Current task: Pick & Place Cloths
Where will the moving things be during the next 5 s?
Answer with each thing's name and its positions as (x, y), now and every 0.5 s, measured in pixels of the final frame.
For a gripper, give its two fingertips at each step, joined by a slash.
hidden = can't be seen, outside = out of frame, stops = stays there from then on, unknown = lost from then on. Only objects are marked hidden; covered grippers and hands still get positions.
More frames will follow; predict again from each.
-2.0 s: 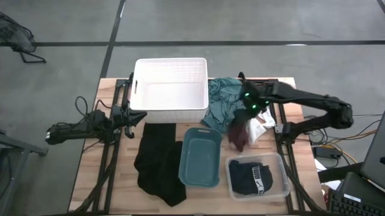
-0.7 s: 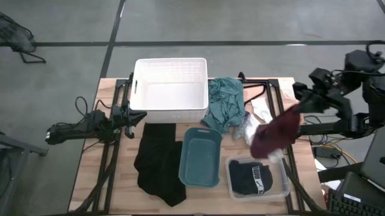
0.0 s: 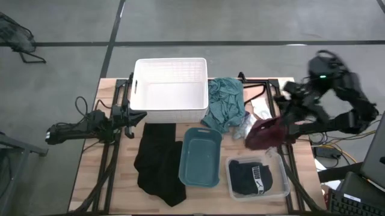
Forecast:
maroon beanie: (266, 134) (254, 170) (251, 169) (251, 171) (250, 173) (249, 176) (246, 185) (243, 192) (243, 193) (242, 194) (248, 188)
clear plastic bin: (257, 176) (257, 176) (257, 176) (259, 181) (260, 185) (260, 190) (253, 194) (247, 197) (247, 197) (247, 197) (255, 193)
dark Puma beanie: (250, 178) (250, 178) (250, 178) (251, 183) (252, 188) (251, 193) (245, 197) (241, 200) (241, 200) (241, 200) (248, 194)
robot's right gripper: (278, 126)/(278, 126) (275, 154)/(275, 154) (262, 155)/(262, 155) (269, 165)/(269, 165) (265, 179)/(265, 179) (267, 182)/(267, 182) (270, 194)/(269, 193) (264, 184)/(261, 177) (253, 183)/(252, 178) (253, 184)/(251, 178) (256, 174)/(256, 173)

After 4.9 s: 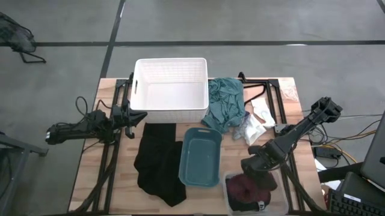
maroon beanie: (248, 189) (249, 186) (249, 183) (250, 179) stops
clear plastic bin: (255, 193) (256, 191) (255, 188) (255, 185) stops
robot's right gripper: (256, 174)/(256, 174) (258, 172)/(258, 169) (259, 164)/(257, 156) (243, 143)/(243, 134) (226, 121)/(228, 114) (226, 114)/(229, 109) (229, 100)/(229, 100) (232, 102)/(232, 101) (230, 108)/(236, 105) (230, 111)/(236, 109) (232, 107)/(232, 107)

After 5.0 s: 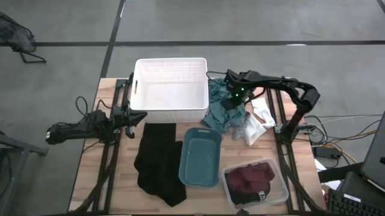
teal checked shirt: (224, 105) (225, 103) (228, 89) (231, 66) (221, 48) (205, 47) (189, 64) (180, 83) (180, 91) stops
robot's right gripper: (232, 107)/(232, 107) (237, 90)/(237, 90) (240, 64)/(240, 64) (240, 36)/(240, 36) (233, 6)/(233, 6) outside (178, 28)/(178, 28) (168, 66)/(168, 66) (170, 69)/(170, 69) (186, 80)/(189, 77) (212, 87)/(217, 82)

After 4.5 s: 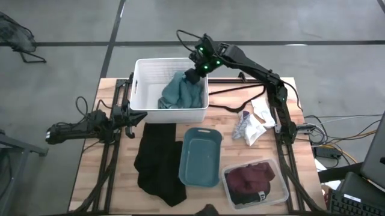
robot's left gripper: (146, 112)/(146, 113) (146, 112)/(146, 113) (146, 112)/(146, 113) (123, 98)/(123, 99) (105, 81)/(104, 81) (100, 67)/(100, 68) (148, 98)/(148, 99) (153, 125)/(154, 126) (152, 147)/(154, 149) (153, 154)/(160, 162) (156, 161)/(163, 167)
robot's right gripper: (186, 80)/(189, 77) (212, 87)/(217, 82) (232, 81)/(235, 77) (236, 83)/(236, 83) (244, 92)/(244, 92) (247, 94)/(247, 94) (247, 103)/(247, 103) (249, 107)/(249, 106) (244, 118)/(244, 116) stops

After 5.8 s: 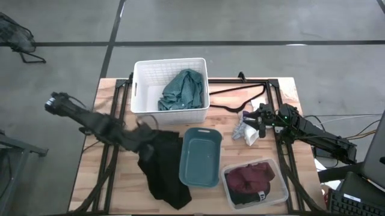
black garment: (164, 167) (144, 115) (124, 62) (124, 45) (172, 69) (169, 89) (169, 95) stops
robot's left gripper: (158, 152)/(158, 153) (136, 100)/(136, 100) (94, 34)/(94, 34) (106, 19)/(107, 19) (161, 40)/(162, 41) (163, 78)/(164, 79) (168, 92)/(170, 97) (167, 78)/(173, 84) (174, 71)/(179, 77) (192, 76)/(195, 82) (191, 74)/(194, 79)
robot's right gripper: (243, 121)/(243, 116) (243, 121)/(243, 116) (243, 120)/(243, 117) (243, 119)/(243, 118) (243, 119)/(243, 118) (243, 120)/(243, 117) (243, 120)/(243, 117) (244, 115)/(243, 112) (252, 105)/(249, 103) (251, 100)/(248, 100) (250, 112)/(254, 112)

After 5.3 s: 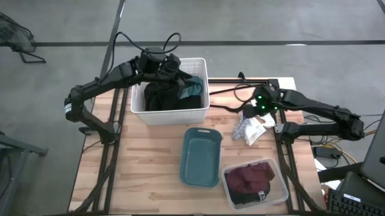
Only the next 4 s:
grey and purple sock: (241, 126) (240, 126) (240, 126) (238, 125) (238, 125) (237, 120) (235, 110) (229, 98) (227, 87)
robot's left gripper: (189, 73)/(192, 78) (184, 70)/(186, 75) (183, 69)/(185, 75) (183, 69)/(185, 75) stops
robot's right gripper: (246, 114)/(250, 113) (245, 121)/(249, 120) (245, 124)/(249, 122) (241, 122)/(243, 121) (241, 122)/(241, 122) (241, 117)/(241, 117) (238, 110)/(238, 110) (232, 96)/(232, 96) (230, 83)/(230, 83)

